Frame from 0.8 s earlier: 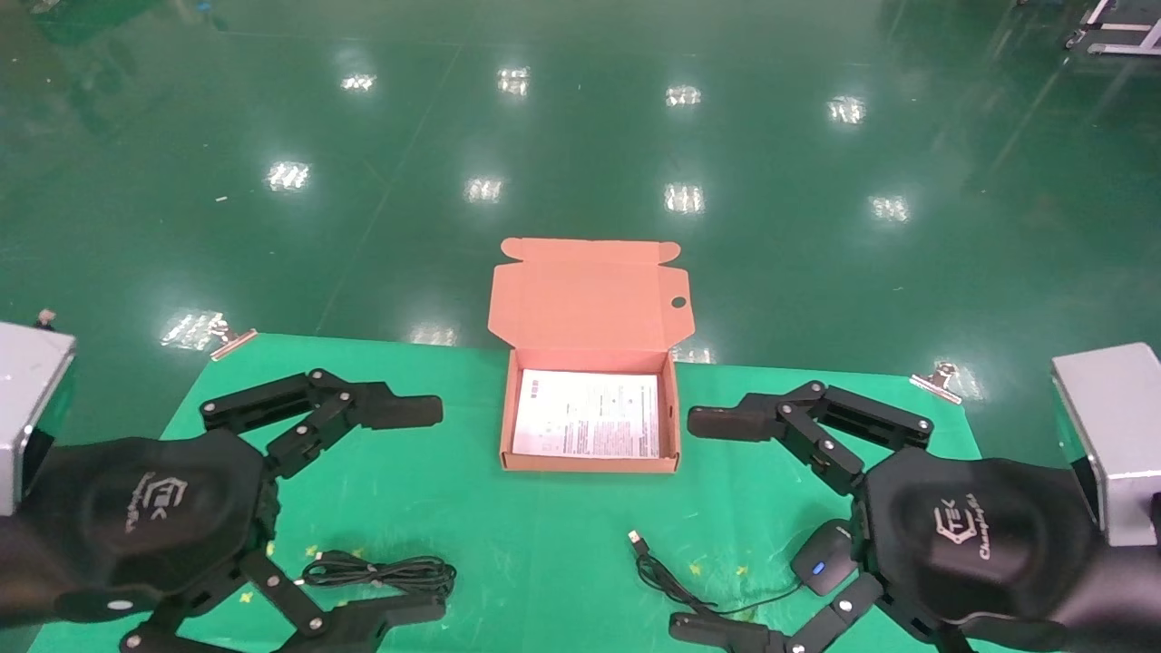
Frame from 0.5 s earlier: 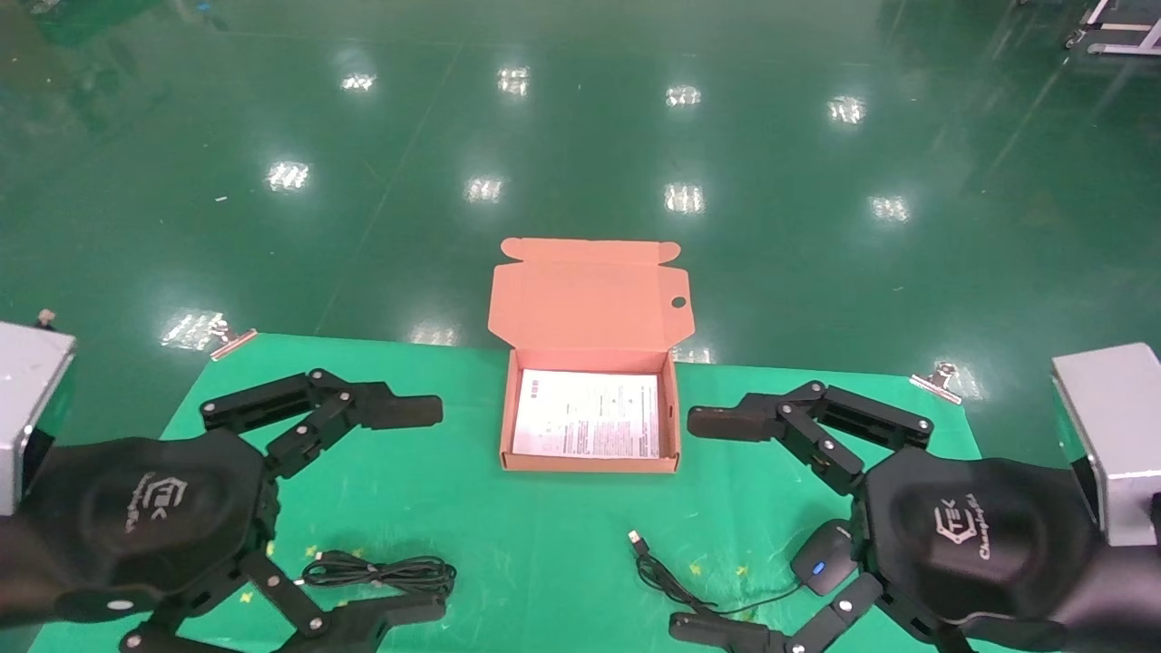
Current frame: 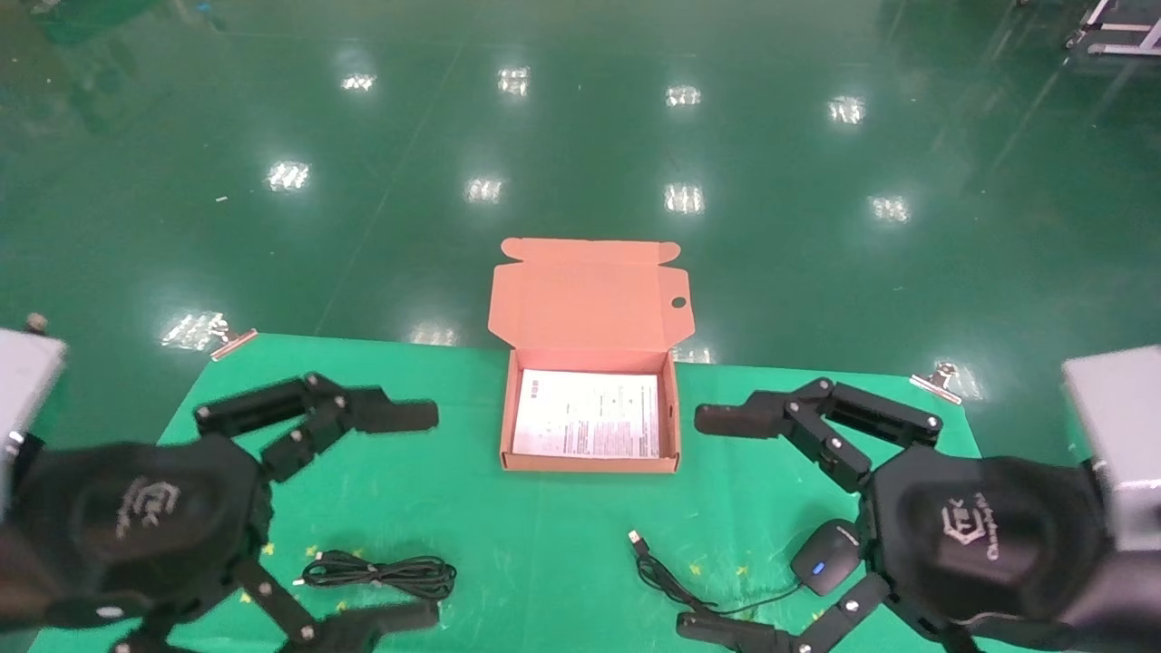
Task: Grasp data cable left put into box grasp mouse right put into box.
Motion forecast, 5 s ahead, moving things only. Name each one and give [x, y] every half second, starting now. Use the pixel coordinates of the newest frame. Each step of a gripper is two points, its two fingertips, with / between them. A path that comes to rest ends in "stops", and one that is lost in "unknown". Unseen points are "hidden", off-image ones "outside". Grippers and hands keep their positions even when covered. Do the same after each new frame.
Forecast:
black coiled data cable: [377, 575] [377, 575] [377, 575] [377, 575] [377, 575] [377, 575] [377, 575] [378, 575] [380, 574] [381, 573] [381, 536]
black wired mouse: [829, 555] [829, 555] [829, 555] [829, 555] [829, 555] [829, 555] [829, 555] [829, 555] [829, 555] [829, 555] [849, 528]
robot's left gripper: [427, 609]/[430, 455] outside/[431, 552] outside/[383, 577] outside/[357, 579] [373, 631]/[374, 555] [367, 619]/[366, 548] [356, 629]/[355, 560] [356, 625]/[356, 562] [361, 613]/[360, 575] [362, 601]/[362, 587] [362, 567]/[363, 558]
robot's right gripper: [706, 615]/[711, 465] [731, 649]/[713, 519] outside/[730, 566] outside/[742, 579] outside/[727, 596] outside/[710, 587] outside/[706, 587] outside/[705, 587] [704, 647]/[702, 598] [701, 633]/[701, 614] [745, 560]/[746, 554]

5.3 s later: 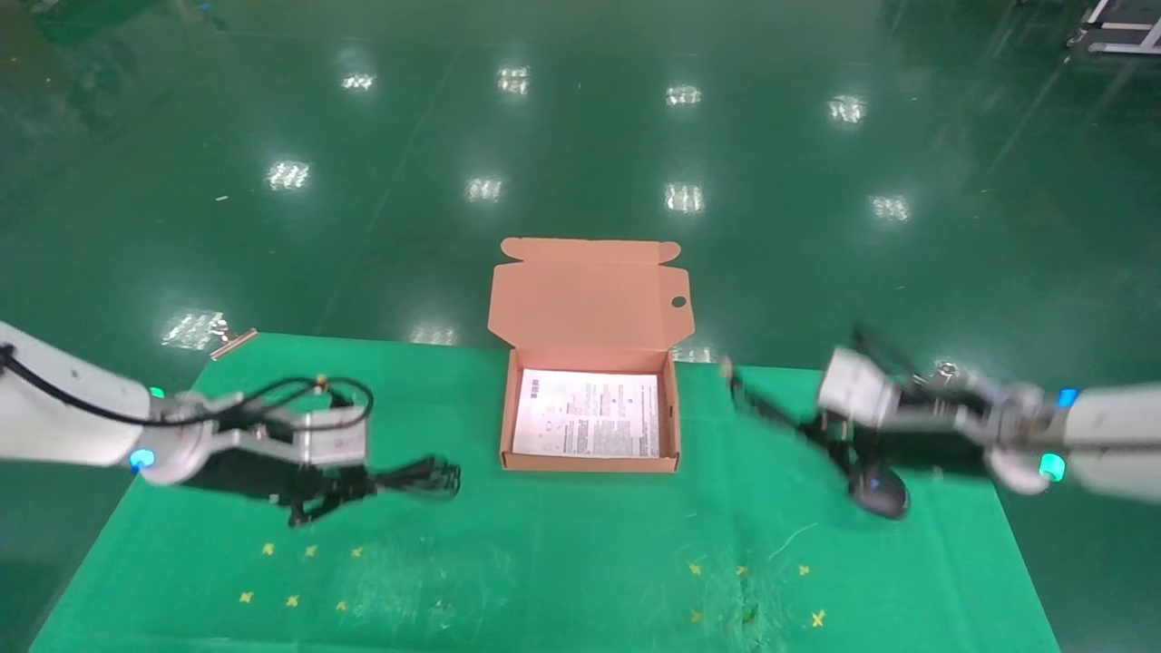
black coiled data cable: [385, 481] [410, 316] [421, 241] [386, 270] [350, 310] [352, 310] [359, 315] [368, 322] [449, 345] [548, 373] [599, 386]
black wired mouse: [878, 488] [619, 274] [593, 281] [579, 285] [557, 355] [564, 411] [563, 428] [560, 434] stops
robot's left gripper: [366, 496]/[366, 487] [387, 345]/[387, 336] [394, 269]/[393, 260] [359, 294]/[358, 285] [324, 325]/[323, 316] [323, 326]/[322, 317] [323, 326]/[322, 317] [339, 333]/[338, 324] [428, 361]/[428, 353] [532, 378]/[532, 370] [575, 389]/[575, 381]
robot's right gripper: [777, 434]/[779, 429] [681, 226]/[684, 220] [585, 146]/[588, 140] [562, 184]/[564, 178] [544, 273]/[546, 268] [561, 331]/[563, 326] [578, 377]/[580, 373] [581, 389]/[583, 384] [617, 363]/[625, 348] [707, 324]/[731, 285] [740, 320]/[777, 264]

